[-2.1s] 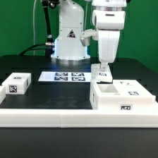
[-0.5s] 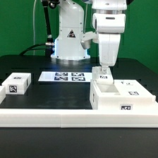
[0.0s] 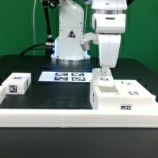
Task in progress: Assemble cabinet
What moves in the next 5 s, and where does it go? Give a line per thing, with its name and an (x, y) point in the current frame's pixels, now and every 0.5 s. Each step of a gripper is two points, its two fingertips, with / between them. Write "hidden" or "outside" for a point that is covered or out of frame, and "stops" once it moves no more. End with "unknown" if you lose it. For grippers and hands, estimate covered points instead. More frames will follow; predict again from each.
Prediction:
white cabinet door with handle: (103, 77) (105, 79) (106, 81) (110, 86) (110, 87) (111, 87) stops
gripper: (105, 74)/(105, 73) (106, 76)/(105, 75) (107, 78)/(107, 77) (111, 84)/(111, 83) (112, 85)/(112, 85) (114, 88)/(110, 83) (115, 90)/(109, 81) (110, 73)/(113, 68) (107, 74)/(115, 68) (95, 76)/(117, 71) (98, 74)/(126, 70)

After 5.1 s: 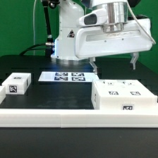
white cabinet door with handle: (111, 88) (111, 88) (111, 88) (111, 88) (111, 88) (111, 88) (110, 88) (110, 88) (110, 87) (109, 85) (109, 80)
white cabinet body: (121, 95) (121, 95) (121, 95) (121, 95) (121, 95) (121, 95) (121, 95) (121, 95) (120, 95) (119, 92) (120, 88)
gripper: (100, 74)/(129, 71) (100, 76)/(130, 73) (103, 80)/(132, 78) (97, 84)/(126, 82) (98, 94)/(127, 92) (98, 94)/(127, 92) (100, 96)/(128, 94) (100, 96)/(124, 94) (111, 95)/(114, 95) (112, 95)/(112, 95) (117, 79)/(117, 79)

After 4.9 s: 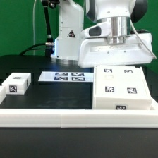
white cabinet door with handle: (109, 81) (110, 79) (109, 79) (108, 78) (109, 77) (110, 78) (110, 79) (112, 86) (112, 89) stops
white cabinet body: (120, 88) (120, 86) (119, 85) (119, 83) (119, 82) (119, 82) (120, 82) (122, 84) (123, 85) stops
gripper: (116, 83)/(116, 83) (117, 77)/(117, 77) (112, 73)/(112, 73) (112, 67)/(112, 67) (113, 61)/(113, 61) (116, 57)/(116, 57) (116, 50)/(116, 50) (117, 47)/(118, 47) (106, 48)/(128, 46) (101, 49)/(133, 46) (93, 57)/(123, 55)

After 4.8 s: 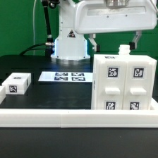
white rectangular cabinet top: (17, 83) (17, 83) (17, 83) (17, 83) (17, 83) (17, 83) (17, 83) (17, 83) (19, 83) (27, 76) (47, 59)
gripper: (99, 53)/(129, 51) (91, 58)/(120, 56) (75, 60)/(104, 59) (44, 65)/(72, 65) (30, 66)/(57, 65) (8, 70)/(35, 70) (4, 77)/(31, 76) (3, 82)/(30, 82) (9, 82)/(28, 82) (10, 82)/(29, 81) (33, 58)/(53, 57)

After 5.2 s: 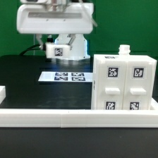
white rectangular cabinet top: (58, 50) (73, 40) (82, 39) (96, 36) (112, 34) (122, 35) (128, 40) (129, 43) (128, 44) (127, 44) (125, 44)
gripper: (46, 50)/(66, 50) (64, 38)/(87, 38) (66, 39)/(89, 39) (92, 33)/(117, 33) (102, 33)/(129, 34) (105, 37)/(131, 37) (111, 43)/(137, 43) (111, 46)/(137, 47) (112, 47)/(138, 47) (112, 47)/(138, 47) (113, 46)/(140, 48)

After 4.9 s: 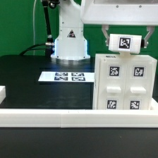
white cabinet door with handle: (113, 88) (113, 87) (113, 87) (115, 86) (116, 86) (114, 88) stops
white rectangular cabinet top: (125, 44) (126, 44) (127, 44) (130, 45) (131, 46) (128, 47) stops
gripper: (113, 46)/(139, 47) (120, 47)/(144, 48) (123, 47)/(143, 48) (130, 47)/(142, 47) (139, 47)/(143, 46) (141, 43)/(147, 41) (141, 38)/(149, 35) (131, 35)/outside (127, 36)/outside (126, 35)/outside (126, 38)/(155, 34)

